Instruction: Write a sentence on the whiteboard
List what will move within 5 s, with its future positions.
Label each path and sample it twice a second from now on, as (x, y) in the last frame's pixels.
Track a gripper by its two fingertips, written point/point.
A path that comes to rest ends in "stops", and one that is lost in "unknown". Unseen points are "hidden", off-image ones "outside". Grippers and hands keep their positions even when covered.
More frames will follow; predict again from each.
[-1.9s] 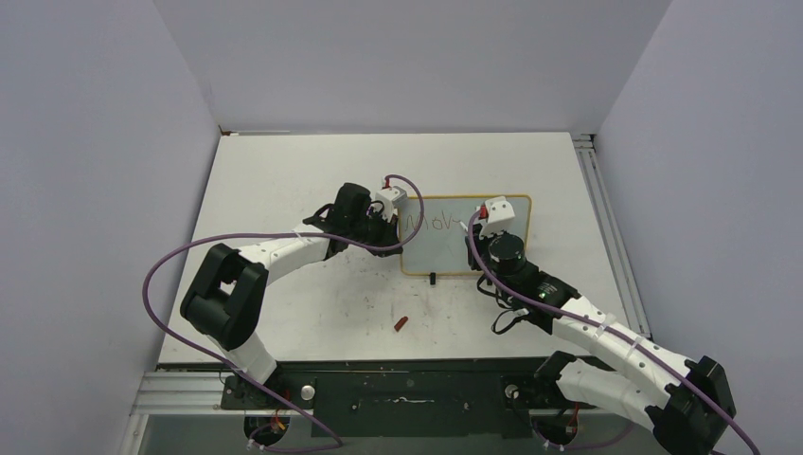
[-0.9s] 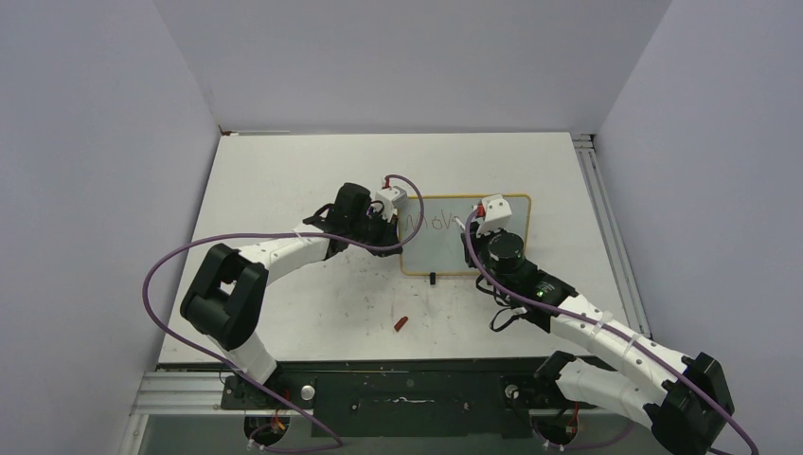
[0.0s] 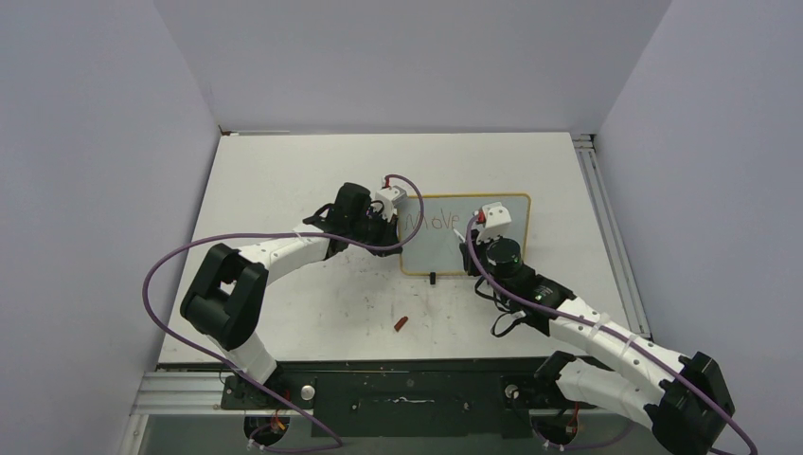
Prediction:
white marker pen: (464, 243) (470, 243) (480, 239) (488, 236) (490, 236) (488, 233) (490, 237) (492, 240) (492, 239) (494, 234) (494, 231)
robot's right gripper: (464, 244)/(469, 243) (469, 244)/(475, 243) (473, 244)/(478, 242) (485, 238)/(490, 237) (486, 238)/(491, 237) (486, 234)/(491, 233) (487, 237)/(493, 237) (490, 244)/(495, 244) (490, 244)/(496, 243) (492, 235)/(497, 234) (493, 233)/(498, 233)

